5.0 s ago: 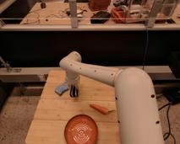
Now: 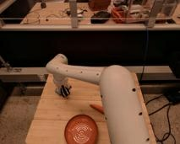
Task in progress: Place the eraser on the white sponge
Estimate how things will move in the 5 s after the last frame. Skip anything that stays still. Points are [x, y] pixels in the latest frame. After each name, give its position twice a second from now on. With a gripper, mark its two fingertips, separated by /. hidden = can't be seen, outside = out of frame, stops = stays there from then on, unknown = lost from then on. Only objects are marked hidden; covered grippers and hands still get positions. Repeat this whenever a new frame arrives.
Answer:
robot's right gripper: [65, 88]/[58, 91] [67, 87]/[55, 92] [63, 89]/[58, 91] [62, 90]/[59, 91] [61, 91]/[59, 92] [61, 91]/[59, 92] [60, 92]/[59, 92] [61, 92]/[59, 92] [62, 91]/[61, 92] [65, 89]/[58, 93] [69, 84]/[54, 92]

